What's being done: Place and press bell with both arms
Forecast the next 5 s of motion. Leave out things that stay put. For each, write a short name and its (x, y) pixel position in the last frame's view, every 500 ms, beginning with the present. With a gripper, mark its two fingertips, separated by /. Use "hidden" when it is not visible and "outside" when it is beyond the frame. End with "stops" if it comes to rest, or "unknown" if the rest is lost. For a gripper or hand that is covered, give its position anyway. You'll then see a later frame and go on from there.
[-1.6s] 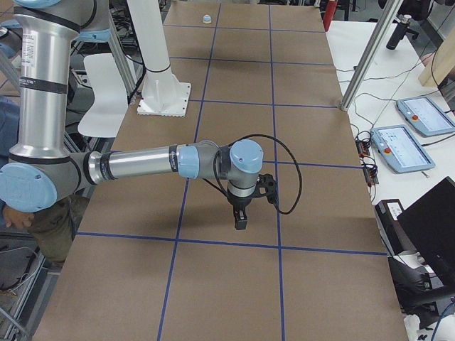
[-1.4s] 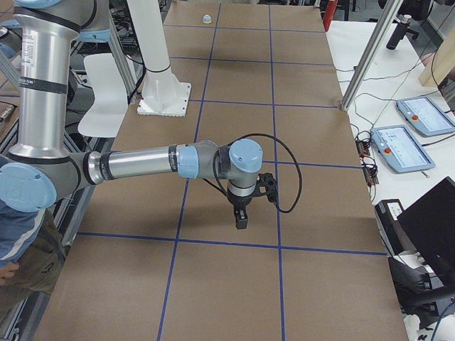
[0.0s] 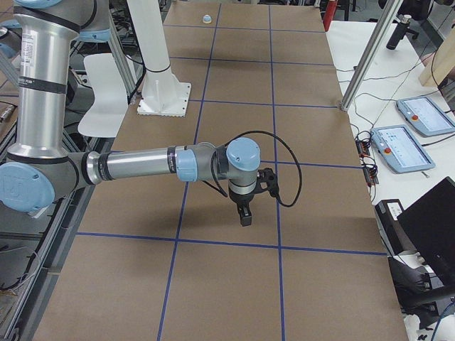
robot's left gripper: outside/(236, 4) (230, 3)/(228, 9) (219, 12)/(217, 18) (211, 13)/(209, 19) (210, 16)/(207, 22) (210, 18)/(206, 23) (209, 19)/(205, 24) stops

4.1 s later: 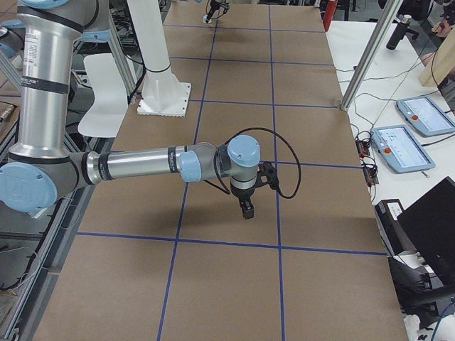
small blue and white bell: (207, 19) (207, 19) (207, 19) (213, 22) (224, 28) (234, 36) (240, 62) (245, 89) (248, 100) (249, 102) hidden
robot's left gripper: (207, 20)/(203, 25) (206, 20)/(203, 25) (206, 21)/(203, 25) (206, 23)/(203, 26) (215, 25)/(212, 28) (233, 37)/(231, 42) (238, 64)/(238, 70) (244, 92)/(245, 99) (246, 100)/(247, 107) stops

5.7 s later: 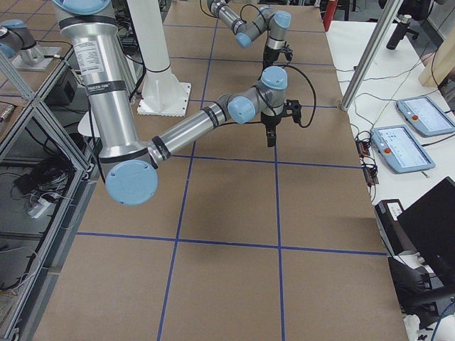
robot's left gripper: (260, 78)/(262, 86) (255, 54)/(254, 60) (251, 45)/(249, 50) (251, 44)/(249, 50) (251, 44)/(249, 50) (251, 44)/(249, 50) (251, 44)/(249, 50) (251, 44)/(249, 50) (251, 44)/(249, 50) (250, 38)/(248, 44) (249, 21)/(245, 27)
robot's right gripper: (267, 130)/(270, 147) (259, 102)/(258, 109) (257, 91)/(257, 91) (255, 94)/(255, 94) (254, 98)/(254, 98) (253, 99)/(253, 99) (252, 100)/(252, 100) (250, 98)/(250, 98) (256, 102)/(256, 102) (258, 127)/(258, 128) (253, 164)/(254, 172)

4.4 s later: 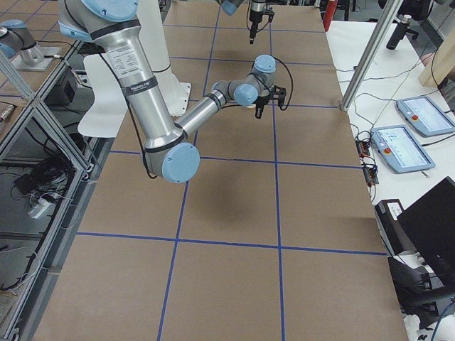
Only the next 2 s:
robot's left gripper: (251, 41)/(248, 46) (249, 26)/(245, 32) (251, 7)/(246, 13) (250, 1)/(247, 7) (252, 1)/(249, 6)
robot's right gripper: (258, 119)/(258, 119) (255, 155)/(255, 160) (246, 185)/(250, 204) (239, 203)/(245, 226) (240, 204)/(245, 227)

